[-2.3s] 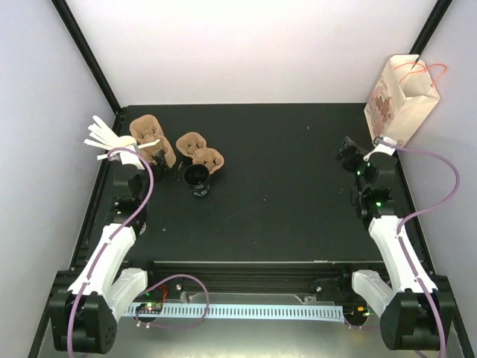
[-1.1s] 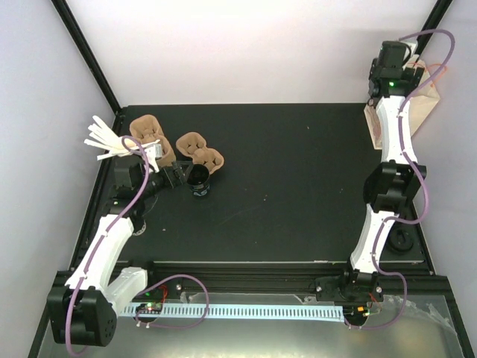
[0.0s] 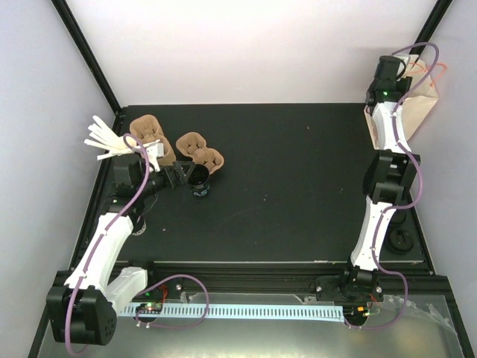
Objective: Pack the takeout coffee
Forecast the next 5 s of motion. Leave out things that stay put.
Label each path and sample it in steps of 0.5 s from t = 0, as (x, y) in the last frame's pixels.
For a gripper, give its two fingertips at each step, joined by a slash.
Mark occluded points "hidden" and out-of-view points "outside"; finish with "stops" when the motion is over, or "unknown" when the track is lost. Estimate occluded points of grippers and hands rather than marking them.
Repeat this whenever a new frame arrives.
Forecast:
paper bag with orange handles: (401, 101) (375, 102) (351, 107) (341, 130) (330, 153) (323, 167) stops
black coffee cup: (198, 180) (198, 180) (198, 180) (198, 180) (198, 180) (196, 177) (191, 170) (188, 177) (190, 186) (195, 194) (198, 197)
robot's left gripper: (175, 167)/(194, 164) (175, 168)/(194, 165) (173, 171)/(191, 170) (169, 179)/(188, 179) (167, 184)/(188, 178) (179, 191)/(196, 184) (176, 185)/(191, 178) (175, 171)/(193, 163) (173, 176)/(192, 166) (177, 196)/(195, 184) (191, 199)/(200, 189)
robot's right gripper: (393, 80)/(409, 83) (389, 89)/(389, 89) (347, 100)/(347, 100) (303, 144)/(304, 144) (285, 152)/(301, 144) (286, 159)/(304, 151) (282, 168)/(299, 159) (278, 166)/(295, 157) (278, 168)/(295, 158) (276, 171)/(292, 161) (277, 172)/(293, 162)

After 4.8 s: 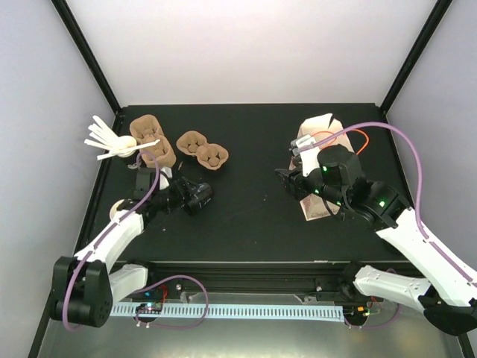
black coffee cup: (198, 197) (180, 189) (149, 175) (138, 192) (137, 191) (137, 191) (137, 191) hidden (137, 191) (137, 191) hidden
robot's left gripper: (184, 198)/(198, 186) (197, 184)/(197, 184) (161, 168)/(163, 168) (146, 190)/(147, 189) (148, 190)/(151, 189) (134, 187)/(159, 176) (181, 155)/(207, 157) (209, 151)/(228, 160) (216, 158)/(226, 163) (217, 157)/(218, 157) (217, 158)/(218, 159)
robot's right gripper: (276, 172)/(293, 162) (278, 173)/(294, 163) (279, 173)/(296, 163) (281, 173)/(298, 162) (288, 175)/(305, 164) (292, 173)/(310, 162) (287, 167)/(310, 156) (295, 170)/(321, 160) (302, 165)/(332, 156) (319, 149)/(352, 149) (277, 167)/(301, 163)

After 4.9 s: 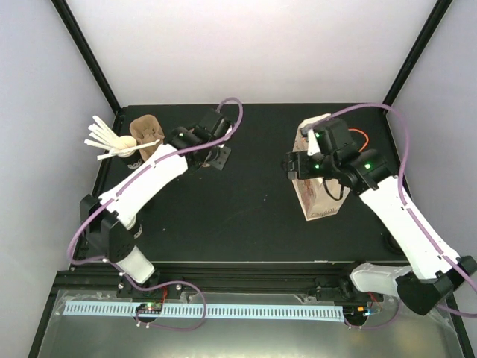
paper bag with orange handles: (323, 167) (323, 167) (323, 167) (323, 167) (323, 167) (323, 167) (323, 167) (323, 167) (320, 167) (302, 169) (302, 175)
brown pulp two-cup carrier: (198, 151) (208, 179) (219, 207) (219, 210) (218, 209) (216, 200) (222, 178) (230, 171) (232, 163) (242, 151) (267, 161)
robot's left gripper: (217, 152)/(218, 153) (214, 177)/(214, 178) (230, 205)/(241, 211) (214, 196)/(233, 205) (207, 202)/(224, 211) (210, 196)/(221, 201) (212, 172)/(224, 178) (225, 165)/(235, 172) (225, 159)/(234, 167) (238, 139)/(247, 148) (281, 140)/(288, 147)
robot's right gripper: (282, 164)/(308, 161) (264, 173)/(284, 166) (278, 166)/(304, 156) (277, 173)/(303, 163) (282, 171)/(309, 160) (285, 169)/(313, 159) (317, 145)/(350, 143) (357, 140)/(380, 149) (358, 144)/(362, 146) (317, 152)/(317, 152) (311, 153)/(311, 153)

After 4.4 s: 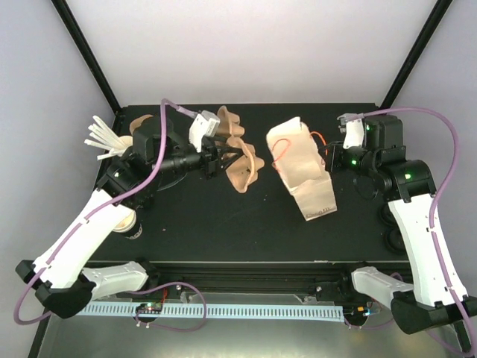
paper bag with orange handles: (302, 169) (302, 174) (302, 180) (305, 183) (313, 187) (320, 196) (315, 184) (313, 173) (317, 164) (319, 163) (320, 174)
brown pulp two-cup carrier: (238, 149) (264, 160) (289, 170) (290, 174) (290, 175) (299, 183) (300, 188) (300, 188) (300, 185) (300, 182) (299, 180)
robot's left gripper: (233, 142)/(242, 151) (276, 137)/(283, 145) (290, 161)/(296, 167) (282, 172)/(290, 178) (275, 171)/(284, 175) (291, 175)/(300, 182) (297, 184)/(306, 192) (294, 190)/(302, 197) (293, 182)/(301, 190) (289, 163)/(298, 170) (290, 167)/(299, 173)
robot's right gripper: (320, 150)/(320, 150) (312, 153)/(312, 153) (311, 152)/(311, 152) (311, 151)/(311, 151) (310, 155)/(310, 155) (308, 155)/(308, 155) (307, 155)/(307, 155) (303, 153)/(303, 153) (301, 152)/(301, 152) (299, 158)/(299, 158) (298, 151)/(298, 151)

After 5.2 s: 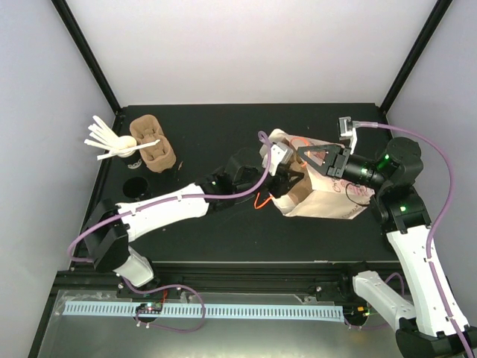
paper bag with orange handles: (320, 179) (324, 196) (325, 209) (326, 223) (286, 212) (259, 204) (247, 200) (244, 197) (242, 194) stops
robot's left gripper: (294, 168)/(303, 175) (304, 178)/(311, 186) (311, 192)/(316, 201) (317, 214)/(320, 224) (281, 204)/(286, 213) (237, 198)/(244, 206) (240, 206)/(246, 215) (236, 194)/(242, 202) (235, 200)/(240, 208) (237, 203)/(242, 211) (235, 198)/(240, 207)
robot's right gripper: (298, 151)/(298, 151) (300, 146)/(300, 146) (301, 146)/(301, 146) (298, 151)/(298, 151) (278, 153)/(278, 153) (270, 162)/(270, 162) (281, 176)/(281, 176) (280, 171)/(280, 171) (283, 165)/(283, 165) (284, 156)/(284, 156) (287, 157)/(287, 157)

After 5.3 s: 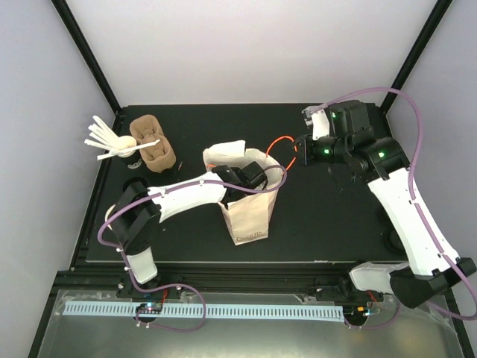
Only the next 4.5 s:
paper bag with orange handles: (244, 192) (248, 195) (253, 197) (253, 197) (250, 199) (247, 200) (247, 200) (246, 200) (247, 194) (238, 167)
robot's left gripper: (236, 202)/(241, 210) (241, 208)/(246, 217) (242, 213)/(247, 223) (238, 201)/(252, 224) (243, 162)/(265, 185) (184, 153)/(214, 166) (218, 181)/(242, 189) (240, 173)/(253, 181) (226, 154)/(226, 154) (217, 125)/(218, 125)
robot's right gripper: (289, 148)/(289, 148) (286, 148)/(286, 148) (284, 158)/(284, 158) (286, 157)/(286, 157) (286, 163)/(287, 162) (287, 161)/(289, 160) (285, 161)/(287, 160) (283, 162)/(286, 161) (291, 144)/(291, 144) (282, 134)/(282, 134)

